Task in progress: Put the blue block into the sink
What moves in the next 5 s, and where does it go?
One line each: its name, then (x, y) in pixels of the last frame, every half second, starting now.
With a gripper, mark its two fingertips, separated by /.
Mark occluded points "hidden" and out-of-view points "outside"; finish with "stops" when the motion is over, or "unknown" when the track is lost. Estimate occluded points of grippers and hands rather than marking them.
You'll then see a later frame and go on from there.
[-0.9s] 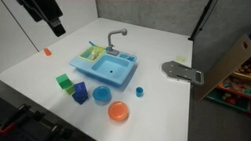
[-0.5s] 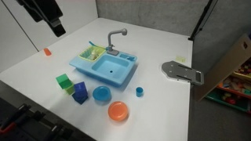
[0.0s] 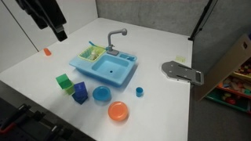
dark blue block: (81, 90) (81, 90) (81, 90) (81, 90) (81, 90) (81, 90) (81, 90) (81, 90) (81, 89) (83, 83) (88, 71)
gripper: (62, 41)/(45, 30) (64, 57)/(50, 46) (70, 71)/(58, 59) (73, 86)/(63, 74) (82, 94)/(72, 82) (86, 91)/(77, 81) (82, 91)/(73, 82) (83, 93)/(74, 84) (84, 94)/(75, 87) (83, 92)/(78, 87) (87, 74)/(82, 70)

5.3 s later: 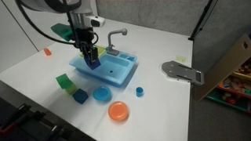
dark blue block: (93, 62) (101, 58) (107, 62) (108, 69) (106, 70) stops
gripper: (93, 66)/(88, 62) (101, 61)/(97, 57) (108, 65)/(104, 62) (109, 72)/(105, 69) (107, 73)/(102, 68) (106, 63)/(98, 57) (101, 47)/(93, 42) (88, 24)/(77, 21) outside outside outside

